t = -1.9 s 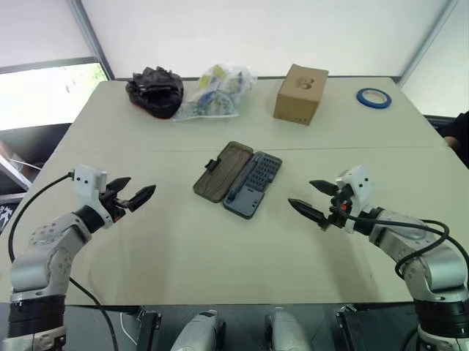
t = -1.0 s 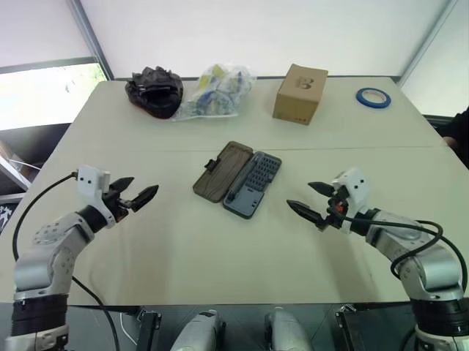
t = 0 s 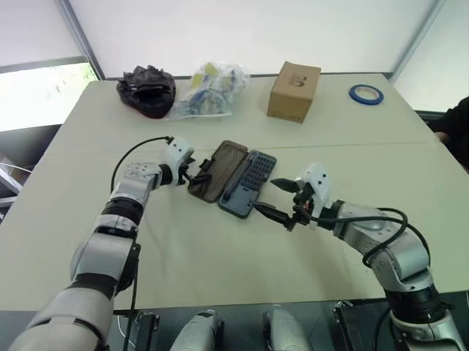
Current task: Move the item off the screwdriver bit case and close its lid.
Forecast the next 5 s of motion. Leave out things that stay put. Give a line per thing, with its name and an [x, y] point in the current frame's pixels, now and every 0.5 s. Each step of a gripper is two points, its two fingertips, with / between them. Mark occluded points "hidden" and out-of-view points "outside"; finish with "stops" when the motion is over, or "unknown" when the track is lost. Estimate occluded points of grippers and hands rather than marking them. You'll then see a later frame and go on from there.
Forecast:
screwdriver bit case with translucent lid: [232, 179] [230, 192] [227, 204] [223, 212] [221, 214] stops
left gripper: [196, 160]/[211, 176] [205, 167]/[213, 177] [213, 173]/[214, 179] [218, 180]/[215, 184] [221, 168]/[216, 186] [213, 166]/[206, 183] [202, 196]/[199, 207] [192, 226]/[193, 231] [193, 231]/[194, 234] [192, 232]/[194, 235] [187, 218]/[188, 220]
right gripper: [270, 181]/[251, 203] [276, 180]/[256, 201] [282, 179]/[262, 200] [285, 179]/[264, 199] [285, 178]/[264, 197] [283, 174]/[262, 192] [281, 166]/[261, 183] [279, 157]/[259, 175] [266, 170]/[252, 190] [257, 180]/[249, 190] [254, 182]/[250, 187]

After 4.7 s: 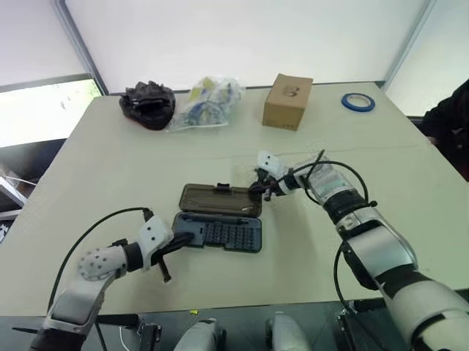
screwdriver bit case with translucent lid: [218, 216] [220, 213] [221, 210] [221, 209] [222, 208] [233, 214] [234, 213] [236, 213] [234, 213] [241, 208] [249, 203]
left gripper: [192, 234]/[193, 237] [183, 207]/[184, 209] [174, 180]/[175, 181] [168, 162]/[169, 165] [188, 177]/[189, 179] [196, 185]/[196, 187] [180, 195]/[180, 197] [190, 206]/[191, 208] [194, 202]/[195, 204] [192, 201]/[193, 203] [193, 205]/[194, 208]
right gripper: [254, 184]/[248, 190] [253, 180]/[251, 185] [252, 176]/[253, 180] [251, 168]/[252, 180] [249, 154]/[248, 184] [280, 108]/[261, 147] [291, 139]/[273, 167] [290, 165]/[274, 187] [276, 187]/[269, 199] [267, 183]/[267, 188] [268, 177]/[268, 182]

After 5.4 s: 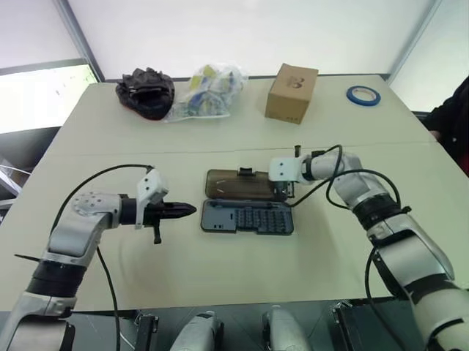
screwdriver bit case with translucent lid: [248, 203] [245, 218] [245, 218] [245, 218] [245, 218] [245, 220] [244, 220] [246, 214] [245, 212] [246, 214] [248, 221]
left gripper: [196, 208]/[196, 211] [197, 208]/[198, 210] [199, 203]/[199, 205] [213, 228]/[215, 230] [213, 233]/[214, 235] [213, 233]/[214, 236] [213, 233]/[215, 236] [215, 222]/[216, 224] [209, 188]/[210, 190] [203, 169]/[204, 172] [212, 183]/[213, 186]
right gripper: [269, 177]/[269, 181] [264, 188]/[265, 192] [274, 167]/[270, 190] [277, 155]/[267, 183] [278, 162]/[270, 188] [263, 176]/[261, 192] [256, 187]/[256, 192] [260, 177]/[262, 180] [262, 174]/[265, 178] [266, 171]/[266, 180] [274, 165]/[269, 186]

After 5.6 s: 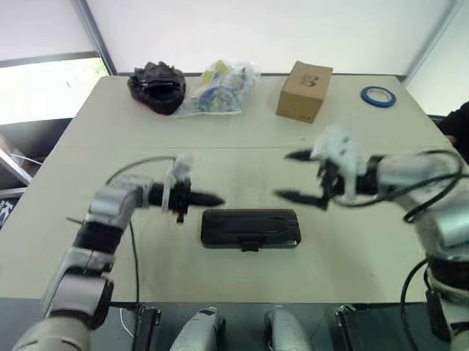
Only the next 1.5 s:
screwdriver bit case with translucent lid: [250, 229] [250, 229] [248, 230] [239, 233]
left gripper: [224, 200]/[224, 203] [236, 177]/[236, 178] [247, 209]/[244, 211] [238, 213]/[236, 215]
right gripper: [284, 156]/[273, 192] [247, 239]/[242, 247] [250, 248]/[248, 252] [240, 251]/[238, 254]

